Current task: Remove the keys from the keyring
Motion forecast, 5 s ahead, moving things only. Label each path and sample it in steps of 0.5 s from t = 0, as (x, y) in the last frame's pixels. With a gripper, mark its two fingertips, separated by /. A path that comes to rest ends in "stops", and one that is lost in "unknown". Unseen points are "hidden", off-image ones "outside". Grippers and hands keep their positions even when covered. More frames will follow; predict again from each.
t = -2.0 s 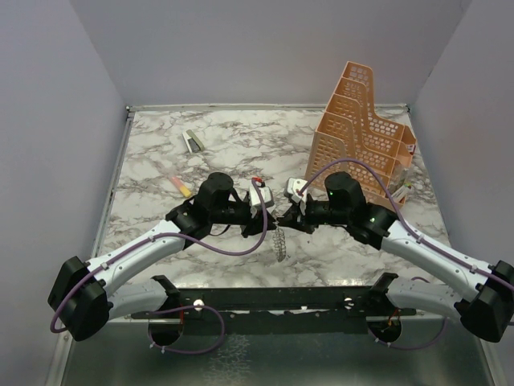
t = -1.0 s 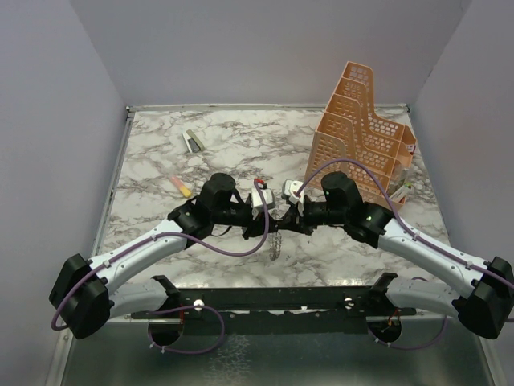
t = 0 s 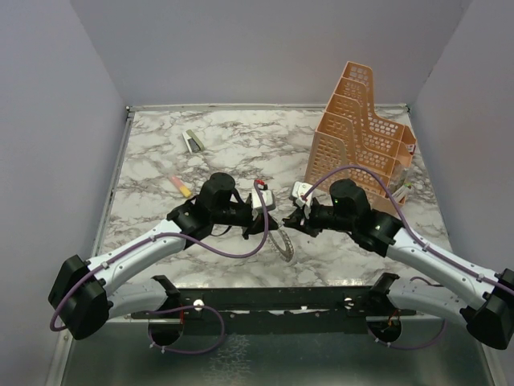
metal keyring disc with small rings: (280, 240) (279, 241) (278, 240) (279, 243) (276, 241) (276, 241) (277, 243) (276, 245) (278, 245) (268, 252) (268, 253)
robot's left gripper: (279, 227)/(279, 227) (279, 230)/(279, 230) (278, 232)/(278, 232) (278, 231)/(278, 231) (279, 230)/(279, 230) (279, 230)/(279, 230) (279, 231)/(279, 231) (279, 232)/(279, 232) (278, 228)/(278, 232) (274, 218)/(276, 229) (250, 220)/(260, 228)
robot's right gripper: (285, 220)/(285, 220) (285, 221)/(285, 220) (284, 223)/(284, 222) (280, 227)/(280, 227) (282, 232)/(285, 219) (283, 234)/(284, 224) (281, 235)/(281, 229) (281, 234)/(281, 232) (279, 228)/(279, 228) (281, 226)/(282, 224) (277, 244)/(281, 237)

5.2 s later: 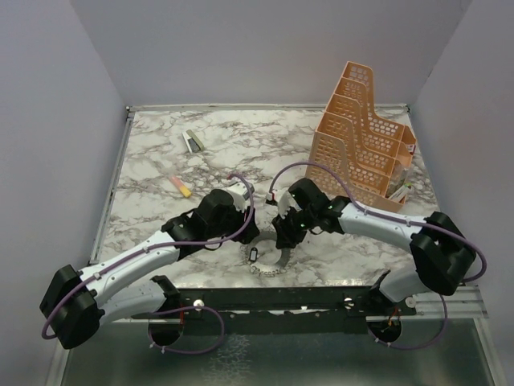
metal keyring disc with small rings: (267, 253) (268, 250) (274, 242) (278, 236) (278, 236) (278, 236) (277, 236) (276, 236) (276, 231) (273, 231) (271, 235)
key with black tag: (254, 255) (255, 254) (261, 245) (265, 239) hidden hidden hidden hidden hidden hidden hidden
robot's left gripper: (248, 226)/(259, 232) (244, 238)/(256, 242) (248, 240)/(257, 243) (261, 247)/(266, 250) (260, 243)/(266, 246) (261, 242)/(266, 245) (259, 245)/(262, 247) (258, 246)/(259, 247) (259, 238)/(259, 238) (273, 220)/(273, 220) (274, 227)/(274, 227)
robot's right gripper: (277, 247)/(281, 241) (274, 237)/(281, 231) (277, 225)/(285, 218) (276, 236)/(282, 228) (275, 235)/(281, 226) (275, 236)/(281, 227) (274, 237)/(280, 228) (274, 237)/(279, 229) (274, 237)/(279, 227) (282, 229)/(287, 217) (283, 229)/(287, 216)

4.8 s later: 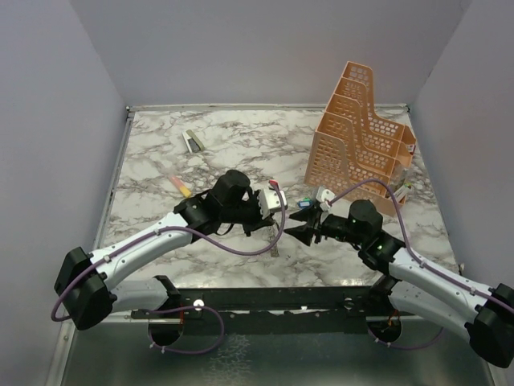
metal keyring disc with small rings: (271, 233) (270, 240) (270, 239) (279, 240) (273, 236) (271, 234) (272, 233) (281, 234) (280, 225) (277, 224) (274, 229)
robot's left gripper: (274, 223)/(274, 223) (275, 228)/(275, 228) (277, 228)/(277, 228) (277, 228)/(277, 228) (278, 226)/(278, 226) (280, 223)/(280, 223) (282, 222)/(282, 222) (282, 221)/(282, 221) (278, 214)/(281, 220) (276, 212)/(280, 223) (275, 216)/(277, 221)
robot's right gripper: (284, 229)/(289, 217) (279, 233)/(282, 220) (276, 234)/(277, 225) (277, 228)/(277, 227) (277, 230)/(279, 222) (277, 228)/(280, 220) (279, 224)/(282, 217) (283, 219)/(284, 219) (287, 214)/(287, 214) (288, 214)/(288, 214) (285, 219)/(285, 219)

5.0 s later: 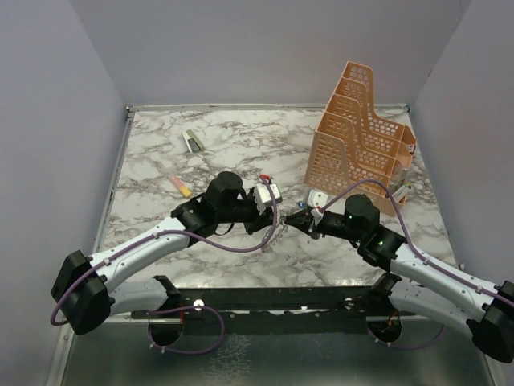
robot's left gripper: (275, 216)/(277, 221) (278, 221)/(279, 228) (281, 226)/(282, 231) (283, 227)/(283, 227) (282, 221)/(282, 221) (279, 214)/(279, 214) (276, 213)/(276, 213) (274, 213)/(274, 213) (274, 223)/(274, 223) (275, 226)/(275, 226) (275, 227)/(275, 227)
robot's right gripper: (285, 219)/(285, 219) (284, 223)/(284, 223) (283, 225)/(283, 225) (287, 222)/(288, 221) (292, 219)/(292, 219) (291, 219)/(291, 218) (284, 227)/(286, 224) (285, 231)/(290, 219) (283, 233)/(287, 221) (278, 234)/(279, 228) (278, 231)/(280, 223)

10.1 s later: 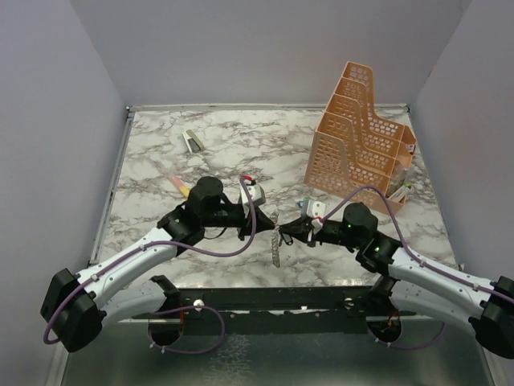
metal keyring disc with small rings: (275, 240) (272, 238) (275, 239) (273, 243) (268, 246) (256, 251) (247, 253) stops
key with black tag: (286, 239) (288, 236) (288, 238) (288, 239) (288, 241) (289, 233) (293, 221) (294, 212) stops
robot's left gripper: (275, 225)/(275, 225) (271, 219)/(273, 223) (275, 220)/(276, 228) (276, 230)/(276, 239) (277, 236)/(277, 239) (277, 235)/(277, 235) (252, 194)/(258, 201) (206, 169)/(226, 176) (170, 167)/(199, 168) (144, 178)/(177, 175) (120, 195)/(153, 187)
robot's right gripper: (280, 226)/(280, 226) (280, 226)/(280, 226) (280, 228)/(280, 228) (279, 230)/(279, 230) (278, 231)/(278, 231) (281, 221)/(281, 221) (292, 212)/(292, 212) (290, 199)/(292, 198) (288, 188)/(305, 183) (334, 170)/(366, 169) (380, 179)/(413, 186)

